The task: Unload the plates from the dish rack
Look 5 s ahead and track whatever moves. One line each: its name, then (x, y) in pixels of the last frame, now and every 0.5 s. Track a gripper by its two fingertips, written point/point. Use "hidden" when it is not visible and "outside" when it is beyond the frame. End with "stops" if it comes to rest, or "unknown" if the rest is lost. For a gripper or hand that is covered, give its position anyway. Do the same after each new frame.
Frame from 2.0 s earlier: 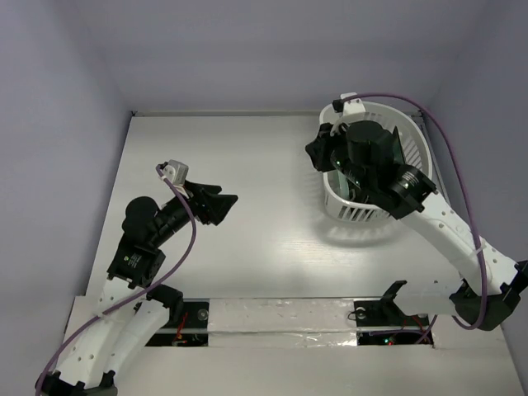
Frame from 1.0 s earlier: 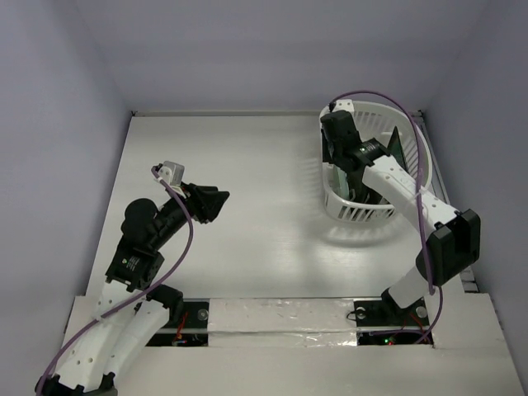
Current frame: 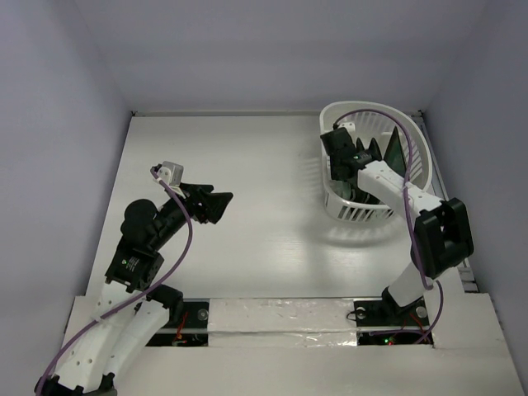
right gripper: (333, 178)/(346, 177) (334, 179)/(346, 178) (332, 172)/(344, 173) (334, 163)/(347, 164) (332, 169)/(346, 169) (332, 167)/(347, 167) (334, 166)/(349, 165) (336, 166)/(350, 165) (337, 173)/(352, 171) (346, 171)/(356, 169) (351, 167)/(356, 167)

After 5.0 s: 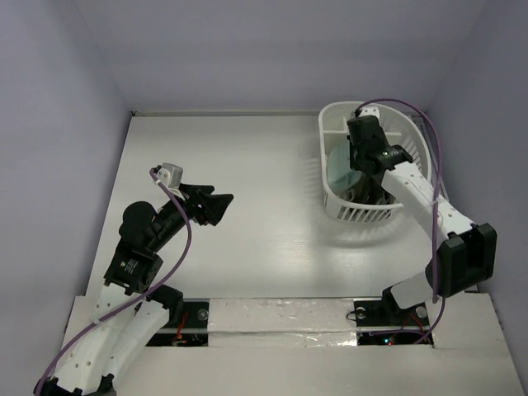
pale green rectangular plate: (345, 168) (331, 153) (305, 146) (229, 174) (199, 186) (191, 188) stops
left gripper: (214, 187)/(233, 196) (214, 187)/(233, 195) (214, 187)/(231, 194) (215, 188)/(221, 191) stops
right gripper: (351, 167)/(356, 167) (345, 157)/(348, 153) (324, 153)/(326, 146) (247, 173)/(250, 167) (213, 184)/(217, 180) (203, 182)/(216, 186) (272, 145)/(279, 163) (333, 168)/(346, 172) (350, 177)/(362, 176) (354, 174)/(361, 173) (356, 163)/(362, 163)

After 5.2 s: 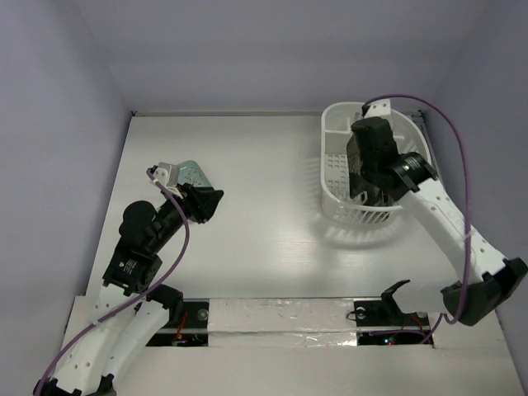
black floral square plate: (359, 159) (293, 183) (261, 208) (252, 224) stops
right gripper: (356, 158)/(362, 158) (312, 181)/(316, 185) (285, 203)/(289, 208) (274, 216)/(278, 221) (273, 217)/(278, 226) (281, 211)/(285, 226) (319, 196)/(326, 203) (358, 189)/(372, 184) (367, 184)/(381, 181) (365, 181)/(379, 179) (364, 178)/(375, 177)

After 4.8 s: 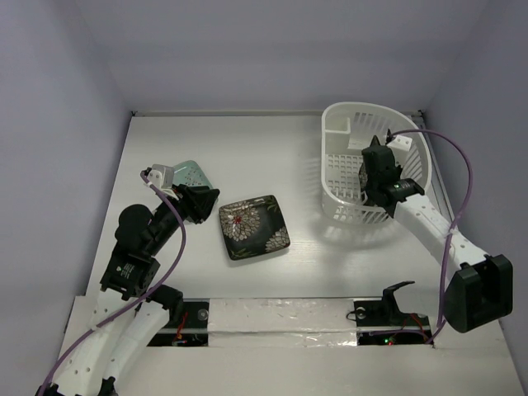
black floral square plate: (372, 172) (370, 172) (375, 162) (364, 149) (274, 174) (246, 211) (248, 215) (250, 220) stops
right gripper: (365, 177)/(378, 176) (362, 181)/(371, 179) (370, 176)/(377, 174) (370, 165)/(376, 164) (300, 181)/(305, 186) (268, 215)/(273, 219) (270, 223)/(275, 228) (270, 229)/(275, 234) (262, 231)/(276, 243) (257, 230)/(264, 238) (260, 225)/(268, 234)

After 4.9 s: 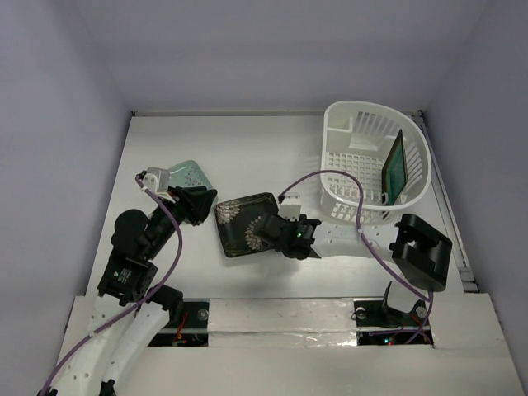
teal square plate with brown rim: (394, 170) (394, 170) (394, 170) (394, 170) (396, 171) (390, 172) (389, 159) (350, 139) (265, 201) (237, 214) (240, 217)
left gripper: (206, 187)/(217, 191) (206, 188)/(217, 191) (210, 197)/(220, 203) (207, 209)/(218, 216) (202, 213)/(213, 222) (202, 213)/(213, 223) (202, 213)/(213, 222) (199, 210)/(210, 218) (198, 204)/(211, 210) (199, 202)/(213, 206) (201, 200)/(214, 204)
right gripper: (255, 229)/(264, 238) (279, 210)/(285, 218) (396, 173)/(410, 169) (388, 168)/(402, 167) (388, 168)/(396, 168) (380, 171)/(388, 170) (382, 163)/(389, 162) (366, 151)/(370, 158) (284, 197)/(289, 203) (258, 209)/(263, 214) (262, 215)/(268, 219)

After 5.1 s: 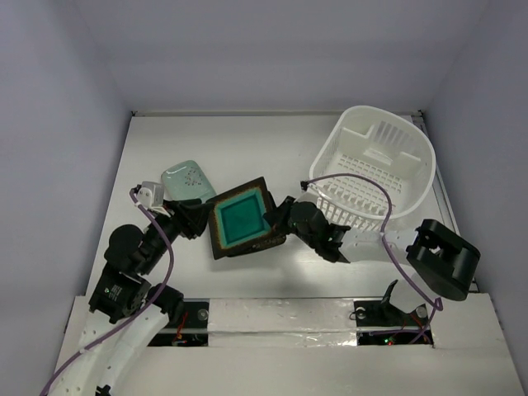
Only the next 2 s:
left gripper: (201, 200)/(214, 204) (201, 199)/(214, 203) (199, 199)/(214, 203) (197, 199)/(214, 204) (187, 185)/(207, 191)
right gripper: (263, 216)/(269, 220) (264, 215)/(273, 224) (276, 204)/(284, 219) (296, 187)/(301, 208) (355, 178)/(360, 209)

